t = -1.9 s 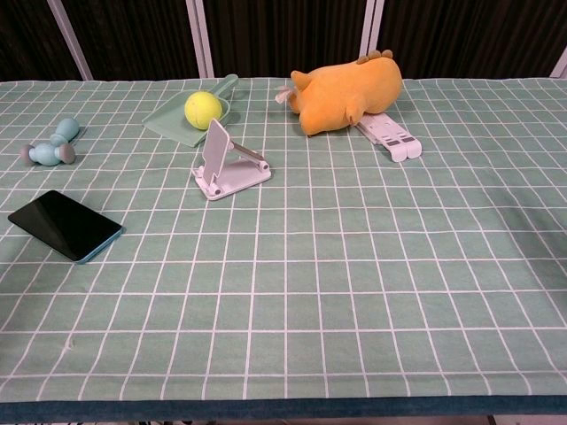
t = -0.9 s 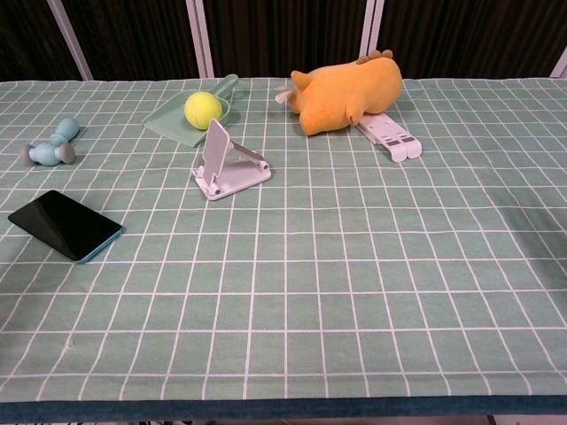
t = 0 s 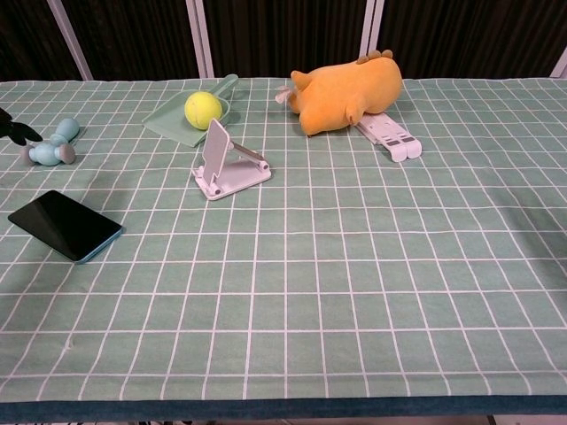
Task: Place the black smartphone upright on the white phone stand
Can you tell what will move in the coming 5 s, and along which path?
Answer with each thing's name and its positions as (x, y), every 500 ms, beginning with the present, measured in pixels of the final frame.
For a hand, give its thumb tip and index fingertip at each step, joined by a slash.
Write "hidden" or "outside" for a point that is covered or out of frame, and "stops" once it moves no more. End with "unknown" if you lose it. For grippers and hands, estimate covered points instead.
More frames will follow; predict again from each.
black smartphone: (66, 226) (66, 226) (66, 226) (66, 226) (66, 226) (65, 226) (65, 226) (74, 201) (108, 147) (155, 105) (180, 105)
five-fingered robot hand: (0, 184)/(42, 140) (0, 219)/(63, 176) (18, 237)/(82, 195) (34, 246)/(95, 207) (41, 248)/(98, 210) (44, 248)/(93, 213) (44, 249)/(91, 213) (58, 223)/(97, 186) (102, 172)/(121, 129) (161, 125)/(156, 92) (192, 117)/(176, 89)

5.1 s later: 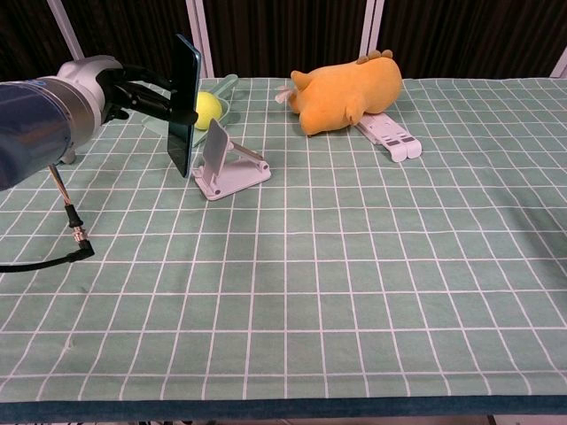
black smartphone: (183, 107) (204, 114) (209, 121) (207, 127) (206, 129) (204, 131) (203, 129) (209, 129) stops
five-fingered robot hand: (197, 118)/(180, 89) (217, 121)/(197, 97) (223, 127)/(201, 104) (221, 135)/(199, 111) (218, 137)/(198, 112) (216, 140)/(196, 113) (212, 139)/(192, 109) (208, 135)/(187, 104) (188, 120)/(169, 77) (162, 101)/(142, 46) outside

